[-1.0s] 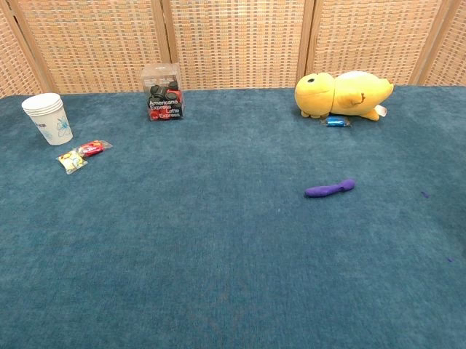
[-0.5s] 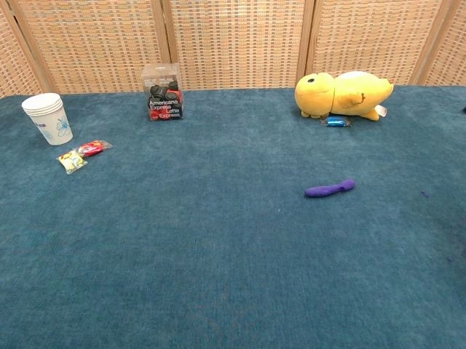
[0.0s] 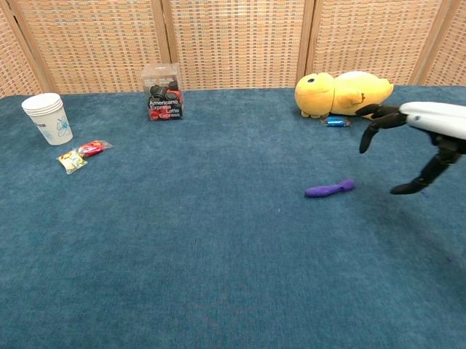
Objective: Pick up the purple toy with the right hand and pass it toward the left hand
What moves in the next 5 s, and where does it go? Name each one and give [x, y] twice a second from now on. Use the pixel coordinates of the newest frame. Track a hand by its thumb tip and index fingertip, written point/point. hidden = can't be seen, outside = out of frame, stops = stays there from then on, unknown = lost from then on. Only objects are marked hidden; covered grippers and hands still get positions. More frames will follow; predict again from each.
purple clay stick toy: [330, 190] [330, 190] [330, 190] [330, 190] [331, 190] [318, 180] [290, 153] [250, 130] [213, 125] stops
left robot hand: outside outside outside outside outside outside outside outside [131, 128]/[173, 65] [186, 137]/[215, 100] [198, 137]/[211, 117]
right robot hand: [392, 191]/[362, 152] [350, 189]/[333, 173] [339, 191]/[329, 182] [339, 190]/[334, 184] [339, 190]/[334, 185] [329, 180]/[324, 176] [302, 156]/[297, 152] [262, 136]/[259, 130] [226, 131]/[223, 126] stops

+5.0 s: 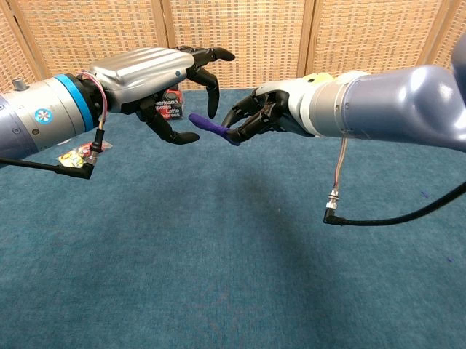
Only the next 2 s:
purple clay stick toy: [214, 128] [216, 129] [220, 129] [223, 129] [225, 127]
left robot hand: [198, 137]/[211, 117] [206, 135]/[217, 119] [212, 131]/[221, 121] [215, 129]/[220, 122] [216, 123]/[220, 117]
right robot hand: [228, 134]/[224, 129] [229, 135]/[225, 130] [232, 136]/[228, 131] [234, 136]/[231, 131] [238, 139]/[235, 133]

